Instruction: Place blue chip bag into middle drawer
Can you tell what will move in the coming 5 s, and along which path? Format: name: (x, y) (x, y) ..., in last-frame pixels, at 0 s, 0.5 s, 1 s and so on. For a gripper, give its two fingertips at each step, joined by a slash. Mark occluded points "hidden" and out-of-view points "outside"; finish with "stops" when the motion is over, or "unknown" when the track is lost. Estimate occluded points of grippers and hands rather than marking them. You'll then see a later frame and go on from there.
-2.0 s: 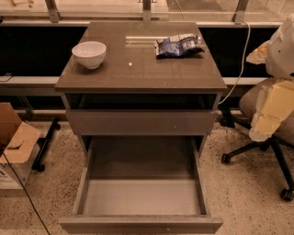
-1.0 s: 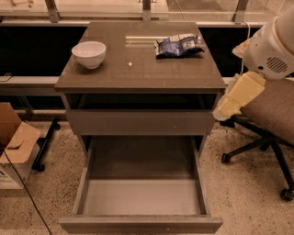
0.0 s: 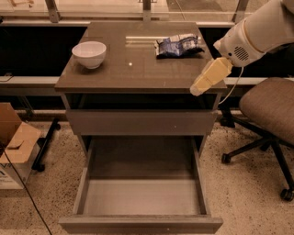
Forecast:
blue chip bag: (178, 46) (178, 46) (178, 46) (178, 46) (178, 46) (178, 46) (178, 46) (177, 46) (174, 45) (176, 43) (185, 38)
robot gripper: (194, 92)/(215, 45) (187, 84)/(208, 44) (181, 76)/(202, 43) (176, 68)/(196, 41) (175, 61)/(192, 39) (175, 58)/(190, 38) (175, 52)/(189, 37) (179, 50)/(189, 38) (183, 49)/(188, 42) (189, 44)/(191, 40) (200, 32)/(202, 28)

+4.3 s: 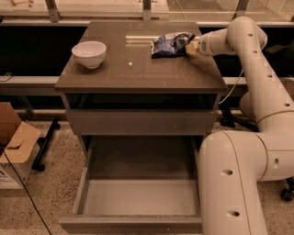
blue chip bag: (173, 45) (182, 40) (191, 35) (200, 30) (204, 31) (201, 38) (193, 66) (180, 103) (168, 137) (157, 164) (148, 174)
robot gripper: (185, 49)/(187, 45) (196, 36)/(199, 32) (208, 24)/(210, 19) (222, 13)/(223, 8) (228, 10)/(229, 5) (222, 16)/(224, 11) (211, 42)/(213, 37) (198, 81)/(200, 76) (184, 120)/(186, 115) (170, 150)/(173, 145) (161, 162)/(164, 158)

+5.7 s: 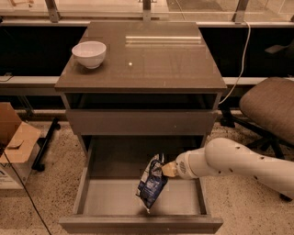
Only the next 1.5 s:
blue chip bag: (153, 183) (156, 185) (159, 187) (161, 189)
robot gripper: (162, 171)/(164, 167) (162, 174)/(167, 167) (162, 177)/(169, 167) (162, 179)/(171, 167)

